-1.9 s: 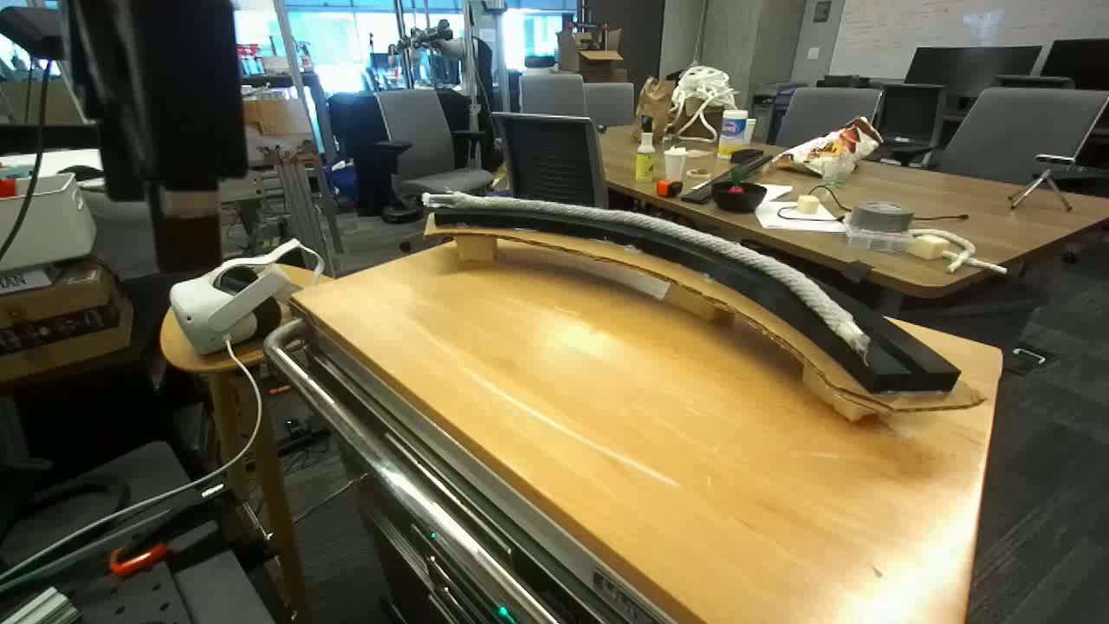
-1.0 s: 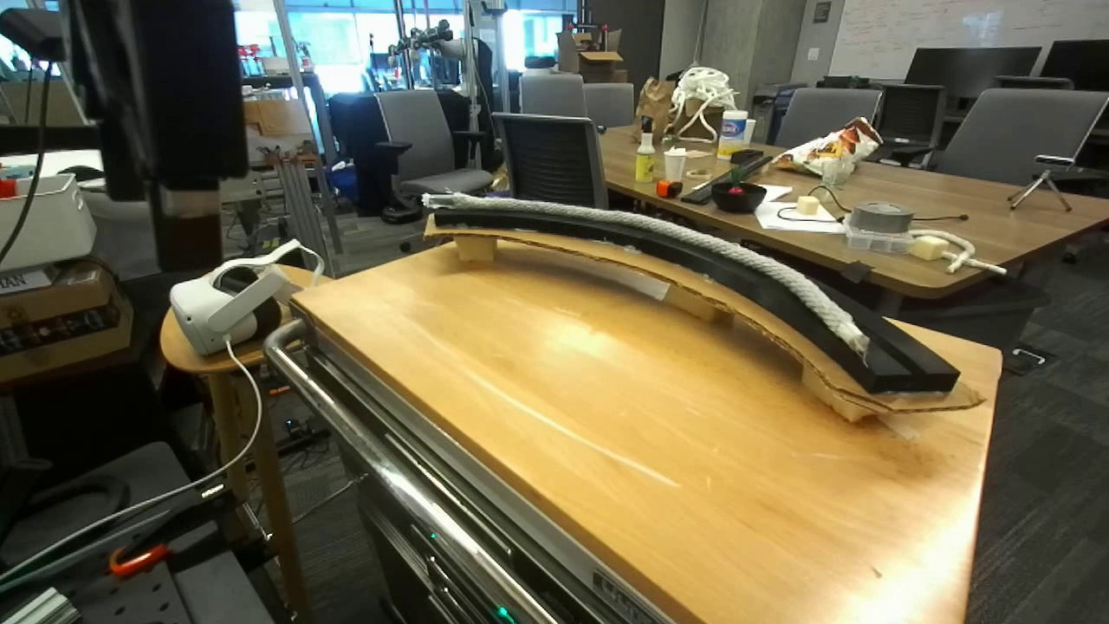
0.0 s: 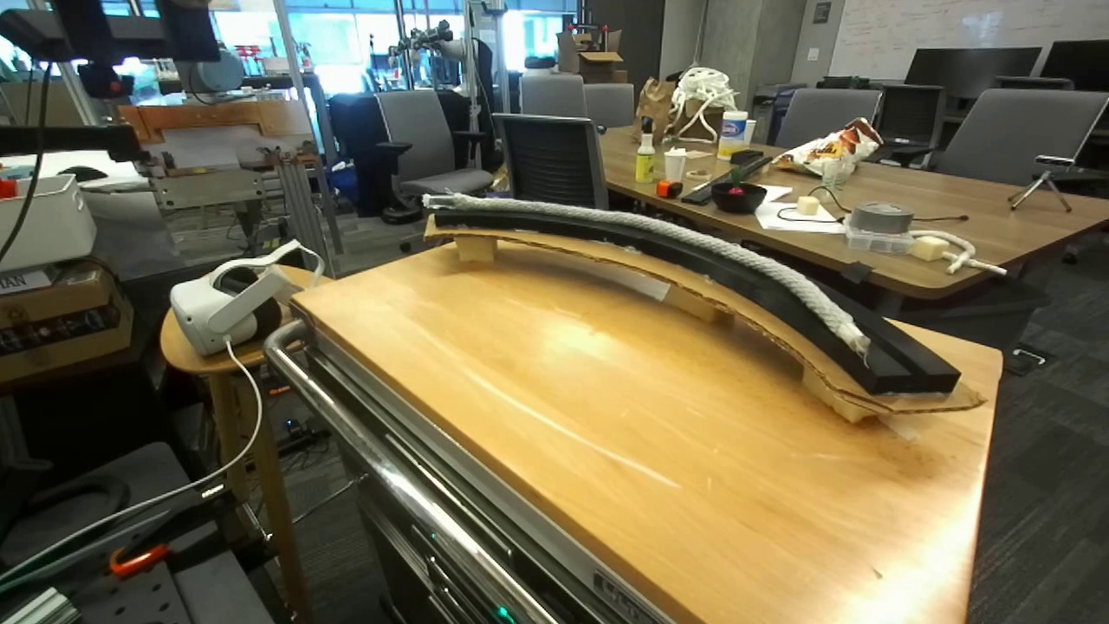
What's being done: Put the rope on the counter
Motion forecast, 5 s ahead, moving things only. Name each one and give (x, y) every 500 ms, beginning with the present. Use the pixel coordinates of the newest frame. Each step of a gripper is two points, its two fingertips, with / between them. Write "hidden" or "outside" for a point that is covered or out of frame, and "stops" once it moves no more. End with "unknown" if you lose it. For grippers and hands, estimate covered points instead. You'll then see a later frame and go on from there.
gripper: (198, 58)/(104, 58) outside outside outside outside outside outside stops

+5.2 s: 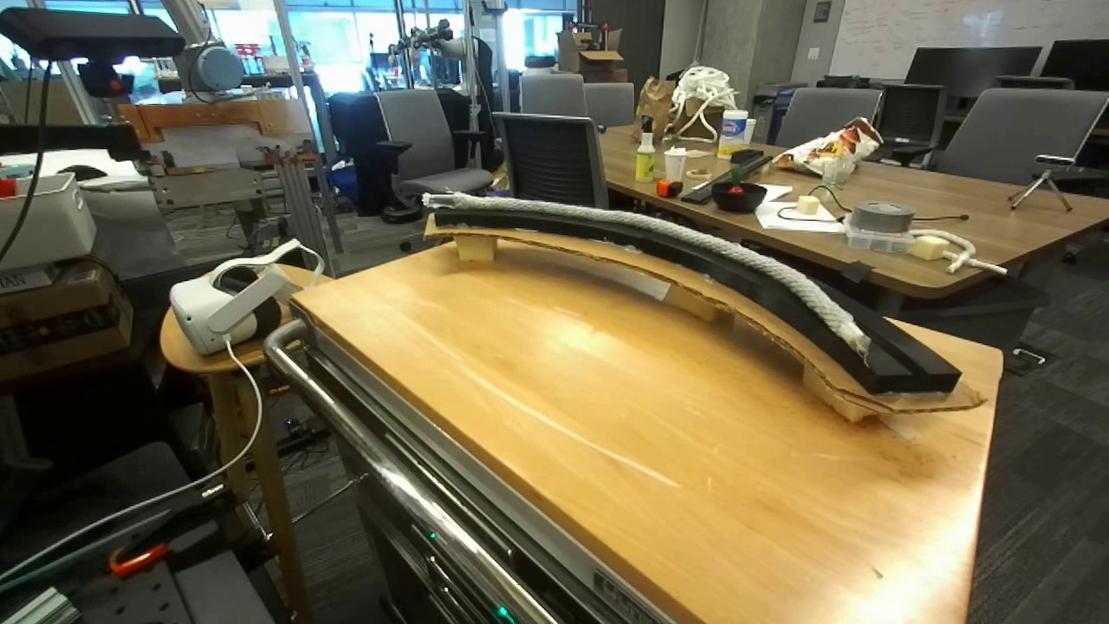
gripper: outside outside outside/(319, 29) (391, 25)/(315, 56) (429, 64)/(370, 85) (464, 121)/(417, 143) (470, 120)/(424, 142) (491, 165)/(456, 184) (489, 201)/(471, 211) (476, 204)/(473, 205) (469, 186)/(465, 187)

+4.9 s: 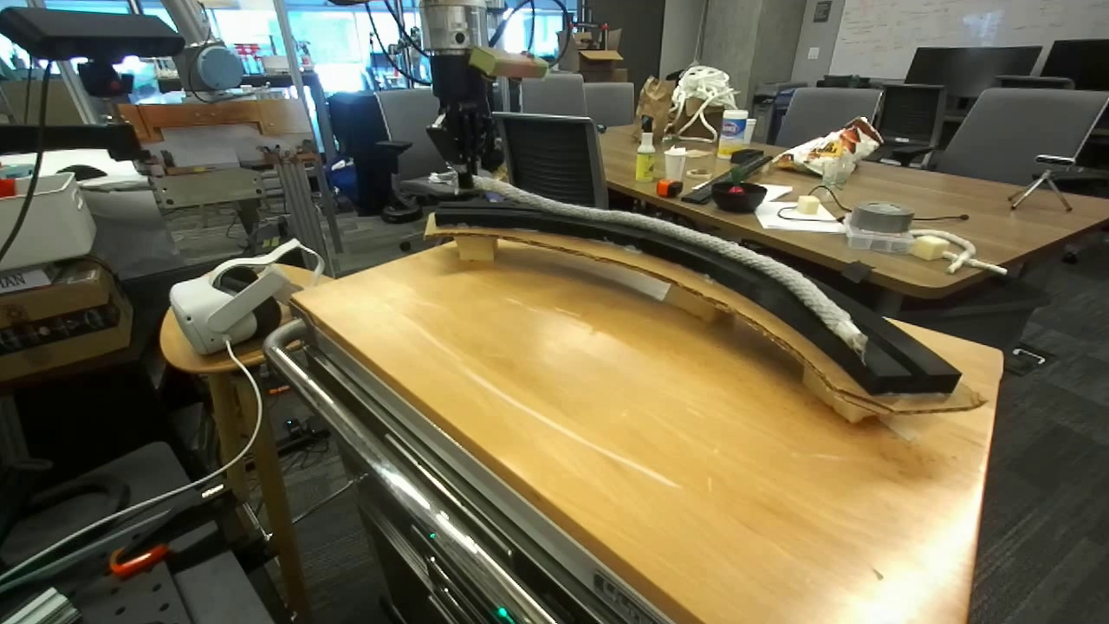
white rope: (669, 229) (636, 229) (631, 253) stops
gripper: (472, 188)/(468, 189) (415, 227)/(410, 227) (414, 276)/(395, 277) (447, 223)/(394, 236) (471, 232)/(414, 251) (600, 187)/(531, 219) (613, 207)/(533, 233) (654, 176)/(580, 213) (666, 194)/(602, 231) (772, 206)/(712, 237) (804, 251)/(749, 277)

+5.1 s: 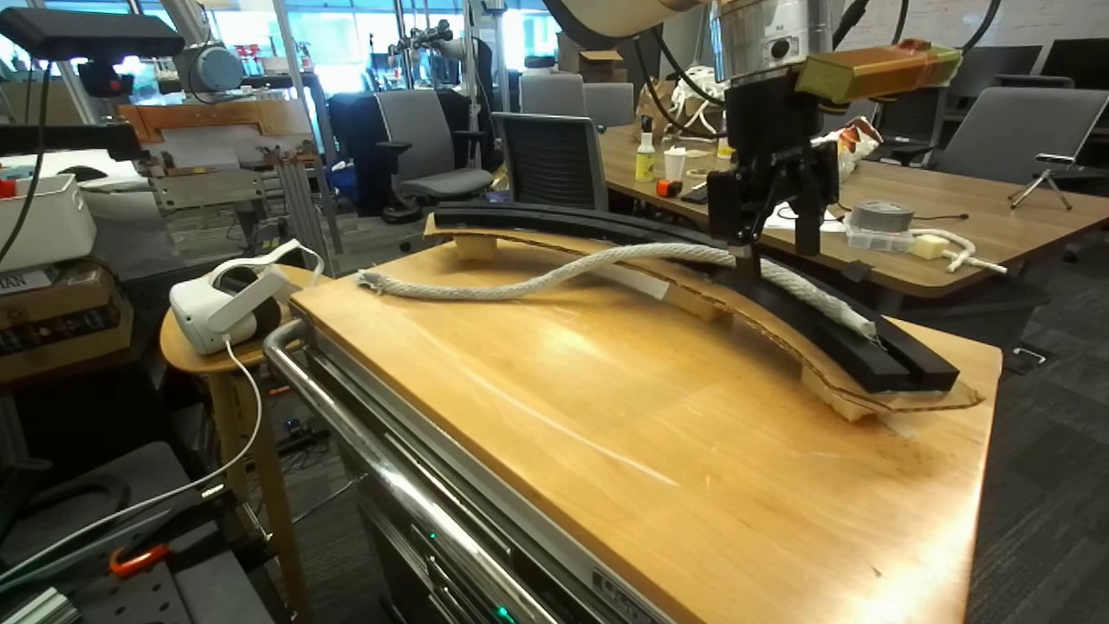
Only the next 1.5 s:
white rope: (631, 253) (635, 266) (639, 279) (641, 288)
gripper: (807, 258)/(753, 283) (802, 290)/(774, 301) (793, 295)/(782, 299) (784, 353)/(773, 355)

